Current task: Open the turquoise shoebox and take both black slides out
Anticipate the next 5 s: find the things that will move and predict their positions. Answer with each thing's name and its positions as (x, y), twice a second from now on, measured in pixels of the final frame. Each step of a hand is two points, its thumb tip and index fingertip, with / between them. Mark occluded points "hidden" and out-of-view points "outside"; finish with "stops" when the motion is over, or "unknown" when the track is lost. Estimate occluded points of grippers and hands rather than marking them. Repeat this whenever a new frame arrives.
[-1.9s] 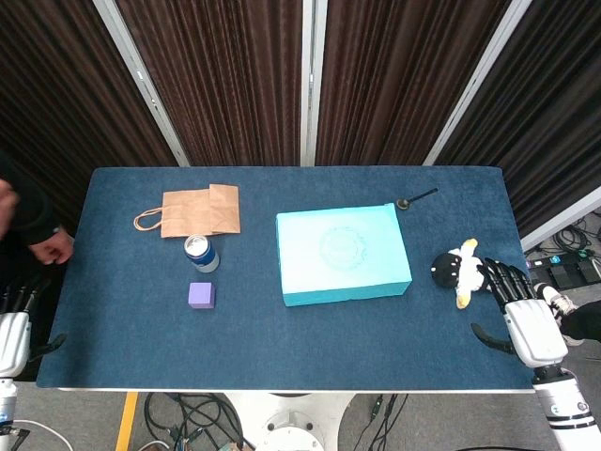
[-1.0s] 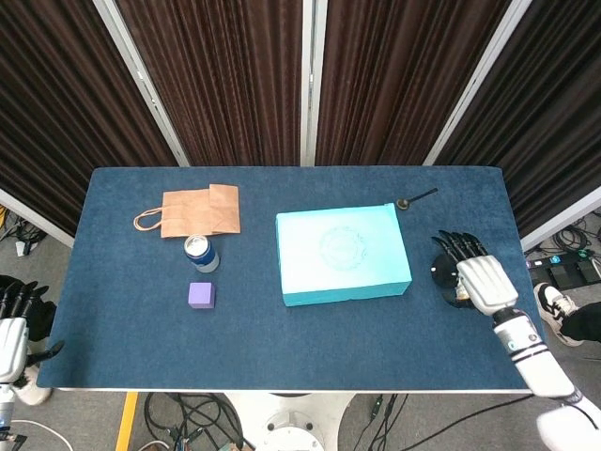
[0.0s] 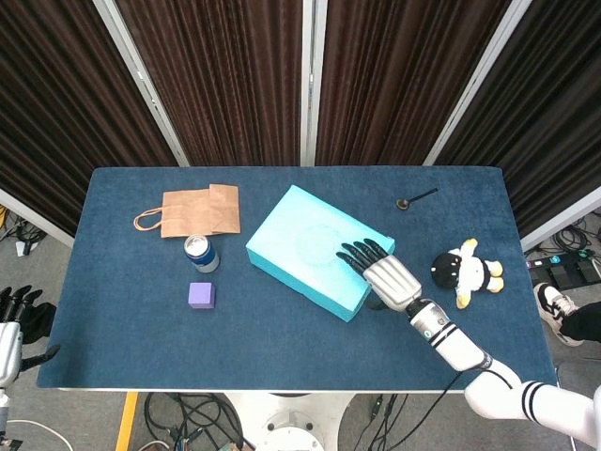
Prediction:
turquoise shoebox: (320, 252) (320, 252) (319, 252) (315, 251) (312, 246) (322, 232) (338, 215) (347, 211) (341, 219) stops
right robot hand: (367, 303)/(337, 254) (392, 284)/(364, 241) (381, 278)/(354, 240) (374, 278)/(350, 245) (374, 268)/(358, 237) (386, 254)/(387, 223) (392, 231)/(412, 204) (405, 244)/(427, 208) (418, 272)/(433, 224) (386, 274)/(375, 218) (338, 267)/(318, 218)

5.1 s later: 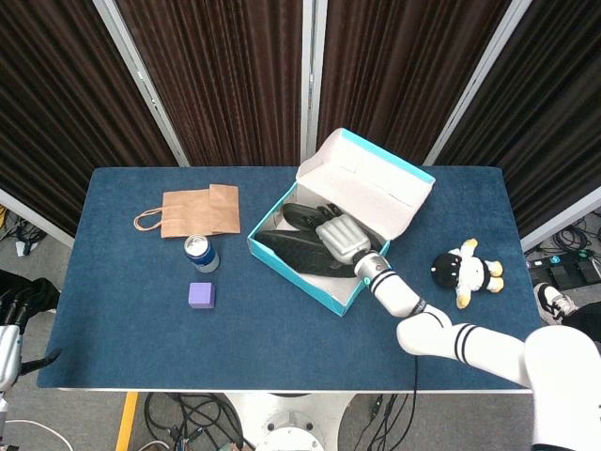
black slide sandal: (312, 254) (312, 254) (313, 248) (306, 246) (269, 295) (259, 320) (268, 303) stops
right robot hand: (329, 266)/(307, 219) (306, 267)/(286, 227) (306, 259)/(286, 221) (303, 254)/(284, 220) (272, 293)/(253, 264) (259, 311)/(238, 287) (298, 290)/(263, 235) (340, 262)/(317, 206) (336, 253)/(323, 207) (328, 255)/(314, 215) (327, 251)/(313, 212)

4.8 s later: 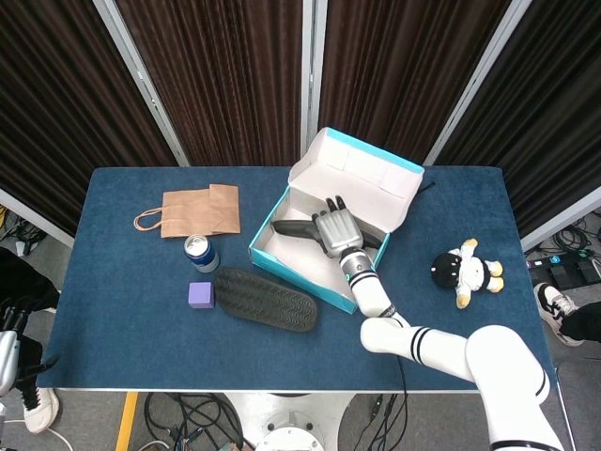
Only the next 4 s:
black slide sandal: (326, 234) (328, 227) (329, 225) (330, 228) (341, 250) (364, 287) (378, 308) (388, 316) (401, 322)
right robot hand: (326, 254)/(313, 216) (328, 247)/(313, 206) (330, 245)/(313, 203) (334, 248)/(316, 206) (358, 268)/(338, 226) (383, 303)/(365, 260) (393, 320)/(368, 280) (396, 319)/(367, 273) (420, 318)/(391, 264)

